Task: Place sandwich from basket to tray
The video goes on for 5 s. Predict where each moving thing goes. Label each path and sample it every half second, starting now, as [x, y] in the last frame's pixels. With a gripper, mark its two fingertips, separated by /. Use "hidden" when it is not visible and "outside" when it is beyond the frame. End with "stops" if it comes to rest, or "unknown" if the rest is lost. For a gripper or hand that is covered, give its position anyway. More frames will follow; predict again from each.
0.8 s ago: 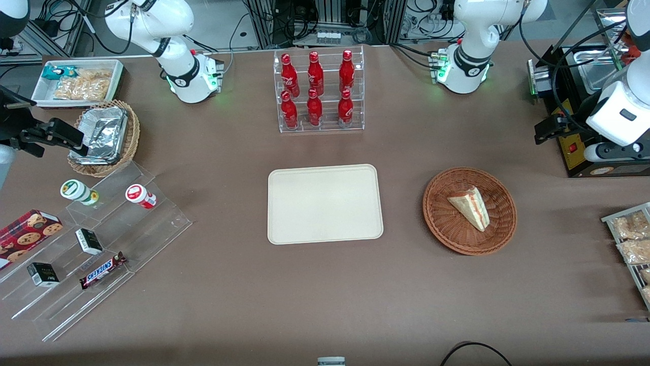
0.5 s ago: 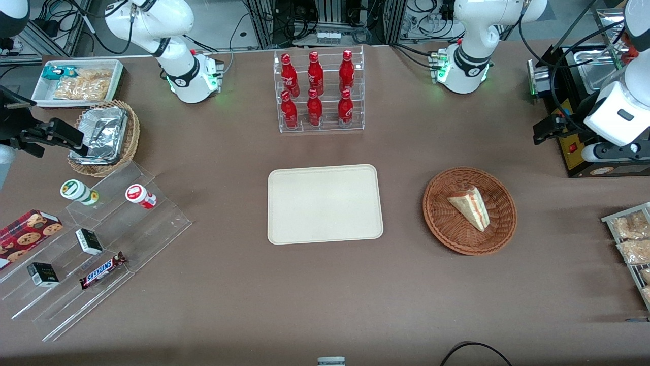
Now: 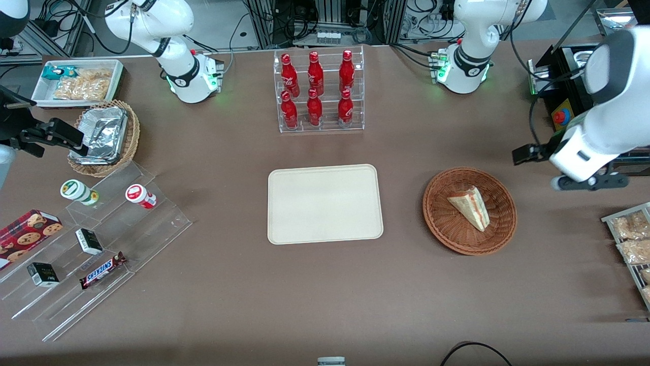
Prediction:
triangular sandwich: [471, 207] [471, 207] [471, 207] [471, 207] [471, 207] [470, 210] [463, 212] [412, 212] [362, 212] [331, 206] [324, 203]
gripper: [516, 162]/[553, 160] [486, 185]/[518, 183] [472, 195]/[498, 183] [466, 204]/[486, 187] [460, 208]/[479, 191] [462, 206]/[472, 197] [458, 205]/[465, 201] [415, 202]/[420, 201] [361, 199]/[366, 198] [326, 194]/[331, 193] [321, 191]/[325, 191]

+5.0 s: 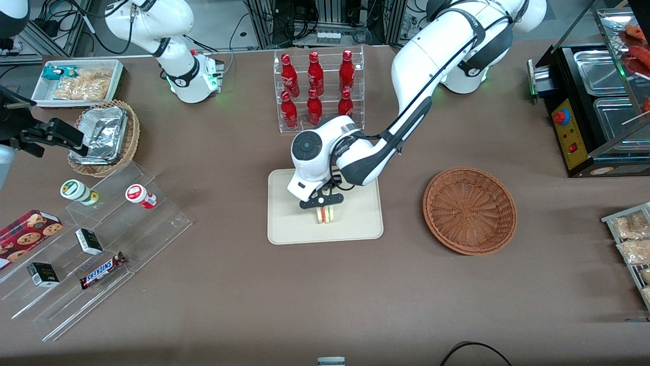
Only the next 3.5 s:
gripper: [321, 191]/[325, 191] [312, 195]/[330, 191] [321, 200]/[350, 192] [380, 208]/[410, 198] [429, 192]/[462, 186] [469, 159]/[505, 156] [503, 139]/[541, 137] [540, 129]/[581, 129]

